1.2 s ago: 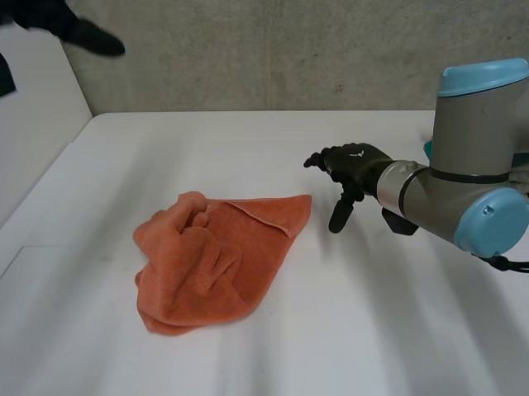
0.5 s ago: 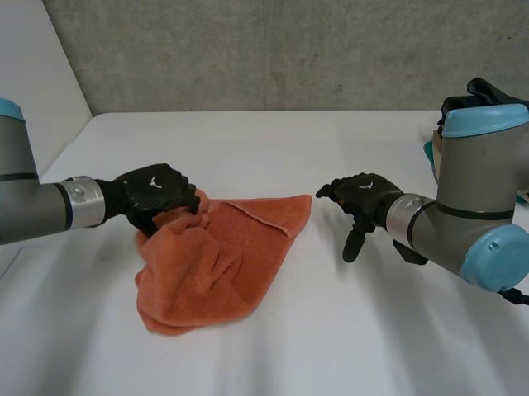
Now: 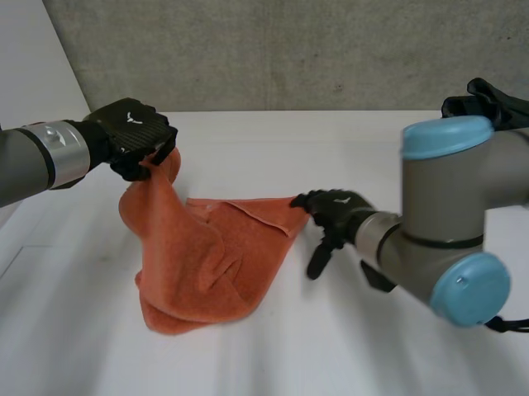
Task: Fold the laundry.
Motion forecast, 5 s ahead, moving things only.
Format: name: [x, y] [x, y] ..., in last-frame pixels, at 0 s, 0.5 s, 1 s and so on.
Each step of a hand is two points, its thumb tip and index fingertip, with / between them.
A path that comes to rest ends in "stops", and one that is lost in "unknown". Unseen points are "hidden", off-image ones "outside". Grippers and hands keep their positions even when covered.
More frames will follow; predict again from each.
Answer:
orange towel: [205, 246] [208, 252] [211, 258] [299, 168] [341, 202] [339, 218] [339, 218] [316, 200] [305, 140] [303, 105] [293, 171]
left black-gloved robot hand: [145, 175]/[159, 161] [150, 201]/[168, 186] [155, 228]/[178, 211] [168, 162]/[178, 132] [191, 201]/[207, 163] [190, 214]/[217, 162] [190, 242]/[215, 204] [178, 183]/[191, 160] [171, 148]/[177, 134] outside [156, 193]/[165, 178]
right black-gloved robot hand: [312, 276]/[292, 205] [278, 290]/[261, 237] [244, 304]/[231, 270] [362, 116]/[350, 89] [379, 154]/[365, 114] [386, 193]/[372, 129] [357, 257]/[344, 211] [393, 194]/[381, 166] [415, 157]/[403, 139] outside [402, 181]/[386, 156]

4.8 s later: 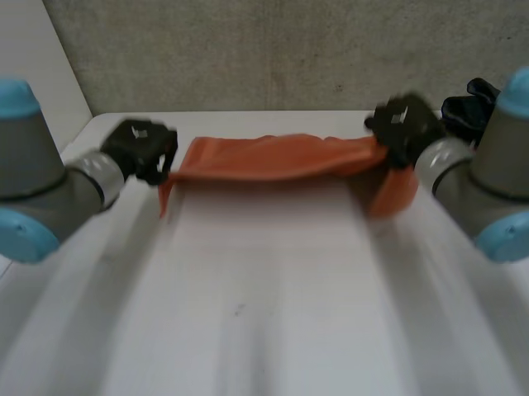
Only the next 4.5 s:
orange towel: [293, 163] [293, 183] [293, 202] [290, 200] [288, 198] [292, 197] [301, 179] [300, 175] [288, 42] [281, 165]
left black-gloved robot hand: [160, 180]/[166, 172] [149, 212]/[164, 187] [137, 245]/[161, 203] [145, 248]/[168, 213] [153, 247]/[172, 220] [157, 231]/[171, 212] [122, 170]/[128, 155] [116, 131]/[121, 119] [81, 31]/[91, 24] [111, 204]/[124, 193]
right black-gloved robot hand: [394, 161]/[378, 140] [415, 212]/[398, 179] [435, 262]/[417, 217] [432, 227]/[422, 200] [430, 200]/[425, 187] [432, 209]/[427, 197] [477, 162]/[473, 147] [474, 125]/[464, 112] [481, 30]/[470, 22] [463, 189]/[449, 174]

